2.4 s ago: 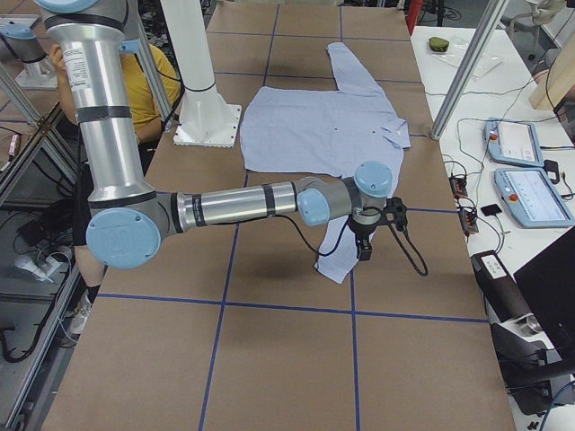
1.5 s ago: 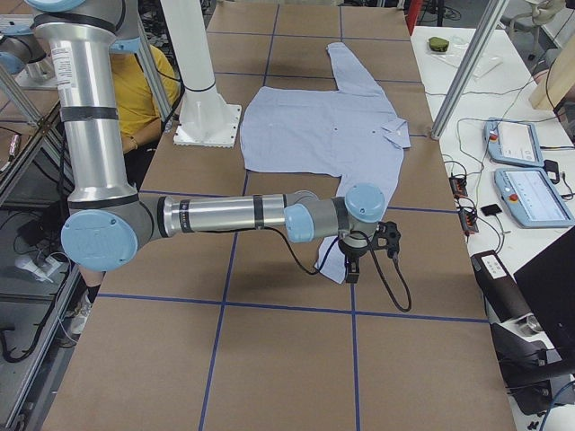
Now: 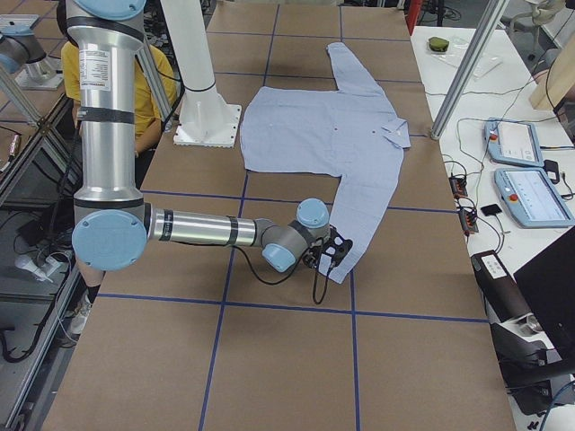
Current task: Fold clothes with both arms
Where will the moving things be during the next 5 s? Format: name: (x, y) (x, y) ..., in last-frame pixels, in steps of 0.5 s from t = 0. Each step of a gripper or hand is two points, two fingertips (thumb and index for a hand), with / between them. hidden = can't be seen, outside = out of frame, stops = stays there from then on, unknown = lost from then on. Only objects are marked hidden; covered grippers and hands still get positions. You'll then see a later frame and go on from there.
light blue shirt: (332, 144) (332, 144) (332, 144) (332, 143) (332, 141) (332, 139) (330, 135) (327, 132) stops
hand on the left: outside outside outside outside outside outside outside (105, 148)/(102, 155) (107, 151)/(103, 158) (108, 155)/(103, 162) (104, 160)/(99, 167)
hand on the right: outside outside outside outside outside outside outside (107, 151)/(105, 162) (107, 153)/(106, 164) (114, 160)/(111, 169) (126, 167)/(119, 174)
robot's right gripper: (328, 246)/(316, 263) (325, 252)/(311, 268) (324, 256)/(313, 269) (320, 261)/(317, 265) (323, 255)/(323, 255) (346, 206)/(346, 206) (362, 142)/(362, 142) (360, 108)/(360, 108) (350, 92)/(350, 92) stops

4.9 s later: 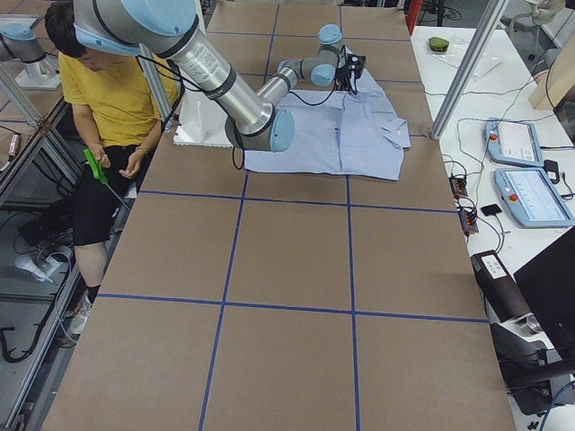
green-handled stick: (104, 180) (95, 190) (99, 175) (102, 169) (103, 168) (104, 167) (105, 167) (106, 171) (106, 175) stops
hand on the left: (106, 158)/(102, 165) (100, 164)/(93, 171) (94, 145)/(88, 151) (91, 134)/(86, 140) (90, 131)/(86, 137) (90, 131)/(86, 137) (89, 130)/(87, 137) (91, 135)/(89, 143) (93, 141)/(91, 149) (93, 144)/(91, 152) (90, 146)/(89, 155)
hand on the right: (126, 167)/(119, 174) (125, 167)/(119, 174) (108, 173)/(103, 186) (109, 177)/(105, 189) (111, 178)/(107, 189) (111, 178)/(107, 189) (111, 178)/(107, 189) (112, 181)/(108, 192) (113, 184)/(110, 196) (109, 179)/(107, 190) (98, 160)/(95, 171)
robot's left gripper: outside outside/(334, 3) (336, 8)/(333, 14) (332, 19)/(332, 24) (329, 29)/(331, 34) (330, 35)/(332, 40) (332, 41)/(334, 45) (330, 44)/(332, 48) (330, 47)/(331, 48) (333, 46)/(333, 46) (356, 52)/(356, 52)
robot's right gripper: (348, 89)/(348, 90) (348, 78)/(342, 90) (349, 77)/(342, 91) (360, 90)/(350, 108) (368, 102)/(358, 119) (369, 104)/(359, 122) (369, 106)/(359, 123) (369, 106)/(358, 123) (368, 106)/(358, 123) (369, 104)/(359, 121) (377, 113)/(366, 132)

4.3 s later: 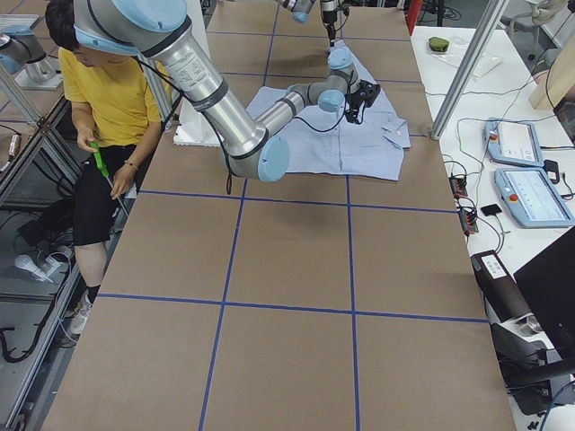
hand on the right: (114, 186)/(111, 198) (102, 168)/(100, 179) (91, 149)/(89, 160) (88, 145)/(87, 155) stops
robot's left gripper: (331, 47)/(331, 47) (345, 48)/(345, 48) (363, 61)/(363, 61) (359, 90)/(359, 90) (352, 113)/(353, 113) (346, 122)/(346, 122) (342, 128)/(342, 129) (338, 128)/(340, 131) (324, 105)/(326, 107) (322, 85)/(323, 86) (317, 78)/(320, 80)
robot's right gripper: (368, 106)/(358, 123) (373, 106)/(362, 124) (384, 128)/(373, 148) (385, 144)/(375, 165) (383, 144)/(373, 166) (382, 144)/(372, 165) (380, 146)/(369, 167) (374, 139)/(363, 161) (337, 124)/(326, 143) (283, 140)/(270, 155) (262, 156)/(248, 169)

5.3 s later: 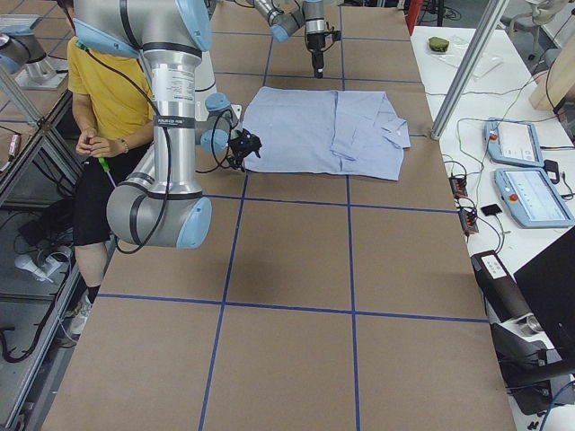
hand on the left: (93, 143)/(91, 152) (78, 93)/(73, 95) (63, 44)/(56, 39) outside outside outside outside outside outside outside outside
robot's left gripper: (317, 79)/(320, 80) (317, 80)/(320, 81) (317, 80)/(320, 81) (317, 80)/(321, 82) (304, 82)/(309, 84) (280, 83)/(283, 86) (271, 78)/(275, 83) (264, 84)/(268, 90) (262, 87)/(265, 92) (264, 89)/(264, 90) (262, 83)/(262, 83)
robot's right gripper: (257, 159)/(243, 171) (255, 159)/(241, 171) (253, 160)/(240, 171) (249, 165)/(247, 167) (250, 162)/(249, 163) (250, 161)/(250, 162) (250, 161)/(250, 161) (250, 161)/(250, 161) (250, 161)/(250, 161) (250, 161)/(250, 161) (251, 157)/(251, 157)

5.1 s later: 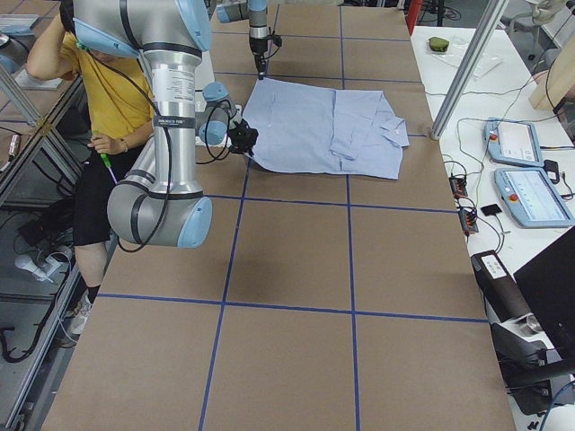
light blue shirt: (322, 130) (332, 130) (342, 130) (349, 130) (353, 130) (355, 131) (357, 132) (359, 132) stops
hand on the left: outside outside (102, 165)/(98, 173) (102, 165)/(98, 173) (101, 164)/(96, 172) (97, 150)/(93, 158) (87, 113)/(84, 122) (88, 94)/(83, 98) (89, 76)/(83, 74) (91, 61)/(83, 54) (89, 61)/(82, 54)
robot's left gripper: (261, 80)/(261, 80) (275, 70)/(275, 70) (299, 59)/(299, 59) (309, 50)/(309, 50) (316, 52)/(316, 52) (340, 65)/(340, 65) (356, 71)/(356, 71) (366, 75)/(366, 75) (374, 79)/(374, 79) (380, 82)/(381, 82) (377, 81)/(386, 82)
robot's right gripper: (253, 154)/(252, 155) (273, 140)/(272, 141) (299, 131)/(299, 132) (316, 123)/(315, 123) (329, 122)/(328, 123) (349, 134)/(349, 135) (362, 141)/(362, 141) (373, 153)/(372, 154) (382, 158)/(381, 158) (396, 160)/(390, 164) (406, 147)/(389, 161)

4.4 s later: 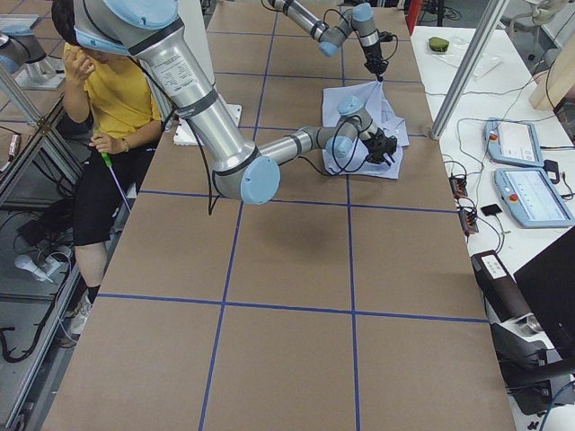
light blue shirt: (362, 132) (362, 132) (362, 133) (362, 133) (362, 133) (362, 133) (361, 133) (349, 136) (315, 145) (302, 149) (299, 150)
hand on the left: (91, 61)/(84, 54) (89, 61)/(82, 54) (87, 61)/(81, 53) (89, 61)/(84, 54) (99, 60)/(102, 61) (102, 59)/(109, 63) (100, 58)/(107, 62) (99, 73)/(104, 77) (100, 116)/(101, 124) (100, 129)/(99, 138) (98, 128)/(98, 137)
robot's left gripper: (380, 82)/(380, 82) (377, 81)/(385, 82) (373, 76)/(386, 77) (373, 74)/(386, 75) (373, 74)/(386, 74) (373, 74)/(386, 74) (373, 74)/(386, 74) (373, 73)/(386, 73) (367, 70)/(379, 70) (343, 76)/(354, 76) (311, 88)/(319, 89)
robot's right gripper: (393, 162)/(391, 164) (407, 149)/(390, 162) (374, 146)/(357, 161) (343, 155)/(327, 169) (338, 156)/(322, 170) (333, 160)/(326, 165) (330, 157)/(330, 157) (298, 152)/(297, 152) (242, 145)/(241, 146) (244, 139)/(232, 148) (294, 130)/(278, 146)

